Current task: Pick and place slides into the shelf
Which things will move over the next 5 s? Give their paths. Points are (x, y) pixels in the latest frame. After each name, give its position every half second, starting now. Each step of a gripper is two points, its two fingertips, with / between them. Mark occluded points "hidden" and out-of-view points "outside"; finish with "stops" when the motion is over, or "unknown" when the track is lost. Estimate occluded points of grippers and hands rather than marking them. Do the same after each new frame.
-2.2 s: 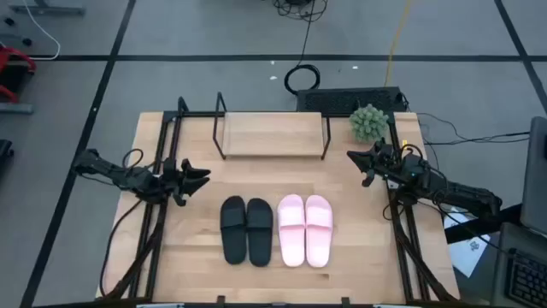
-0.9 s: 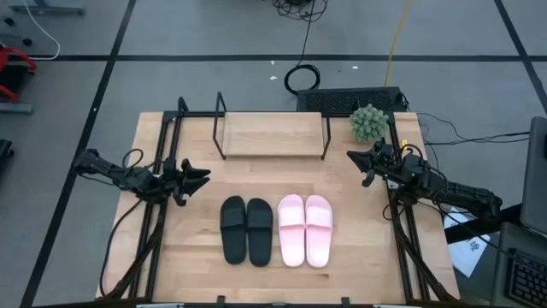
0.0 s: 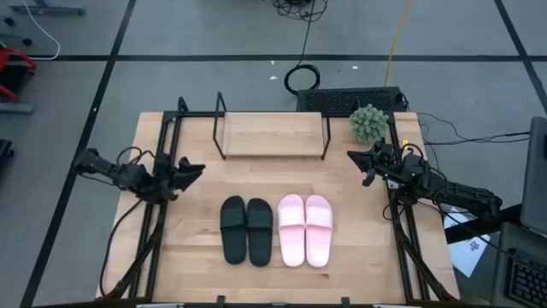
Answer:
robot's left gripper: (206, 168)/(203, 174) (218, 212)/(218, 221) (224, 247)/(228, 257) (226, 224)/(233, 231) (227, 220)/(233, 227) (227, 222)/(234, 229) (226, 217)/(234, 223) (226, 216)/(234, 222) (220, 213)/(229, 219) (215, 214)/(231, 226) (232, 227)/(246, 244)

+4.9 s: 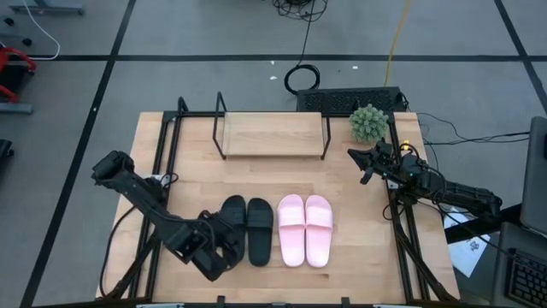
robot's left gripper: (230, 225)/(244, 242) (231, 223)/(243, 242) (222, 214)/(234, 231) (225, 211)/(236, 229) (227, 207)/(237, 225) (227, 206)/(237, 223) (222, 199)/(233, 215) (224, 203)/(235, 220) (223, 201)/(235, 217) stops

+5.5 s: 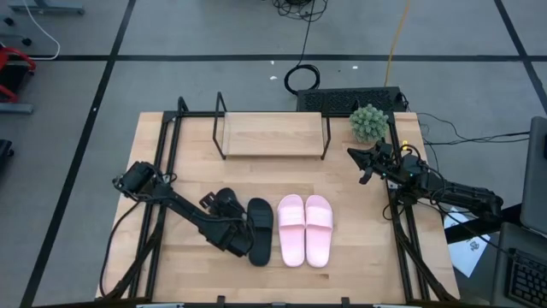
black slide sandal: (232, 222) (231, 222) (241, 209) (252, 154) (249, 131) (242, 126) (237, 126) (236, 129) stops
robot's left gripper: (224, 204)/(229, 209) (222, 205)/(222, 205) (240, 195)/(240, 195) (248, 131)/(248, 131) (249, 117)/(249, 117) (243, 111)/(243, 111) (241, 109)/(241, 109) (236, 118)/(236, 118) (234, 117)/(234, 118) (236, 117)/(237, 122) (239, 118)/(239, 125)

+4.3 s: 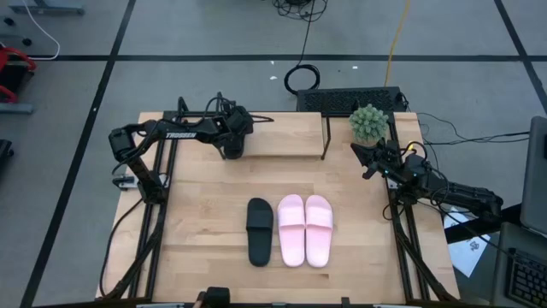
black slide sandal: (260, 232) (260, 232) (260, 232) (260, 232) (260, 232) (260, 232) (260, 232) (260, 232) (260, 229) (259, 220) (258, 212)
robot's left gripper: (236, 117)/(236, 121) (237, 117)/(237, 123) (237, 115)/(238, 124) (235, 124)/(237, 134) (261, 198)/(262, 209) (258, 237)/(260, 248) (256, 220)/(260, 231) (257, 219)/(260, 229) (254, 213)/(257, 223) (254, 201)/(256, 206) (256, 199)/(256, 199)
robot's right gripper: (351, 145)/(351, 145) (351, 145)/(351, 145) (351, 145)/(351, 145) (351, 146)/(351, 146) (350, 146)/(350, 146) (347, 152)/(347, 152) stops

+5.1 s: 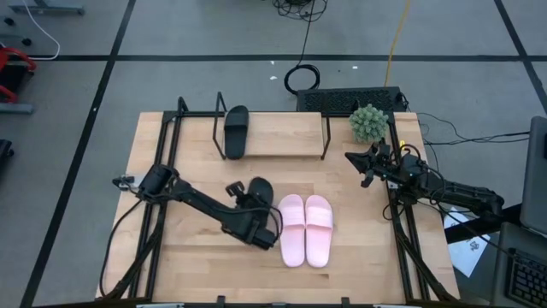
black slide sandal: (258, 210) (265, 151) (271, 132) (267, 130) (265, 131) (262, 131) (259, 130) (256, 130) stops
robot's left gripper: (253, 193)/(253, 193) (254, 137)/(254, 137) (267, 114)/(267, 114) (263, 113)/(263, 113) (259, 115)/(259, 115) (255, 116)/(255, 116) (250, 117)/(250, 117) (247, 117)/(247, 117) (245, 121)/(245, 121) stops

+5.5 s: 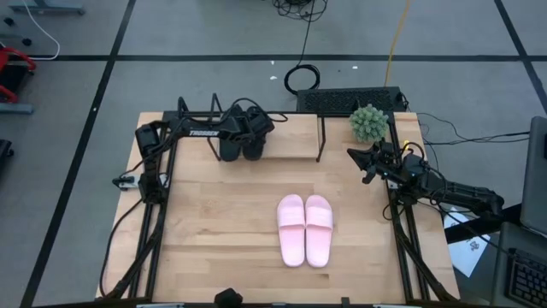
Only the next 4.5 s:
robot's left gripper: (246, 119)/(251, 125) (246, 118)/(253, 126) (243, 115)/(250, 122) (243, 115)/(250, 123) (246, 117)/(254, 124) (250, 122)/(258, 130) (252, 130)/(261, 138) (255, 161)/(263, 172) (245, 192)/(253, 202) (222, 190)/(228, 201)
robot's right gripper: (347, 151)/(347, 151) (347, 151)/(347, 151) (347, 151)/(347, 151) (347, 151)/(347, 151) (347, 151)/(347, 151) (347, 151)/(347, 151) (347, 151)/(347, 151) (348, 168)/(348, 168) (376, 194)/(376, 194) (307, 249)/(307, 249)

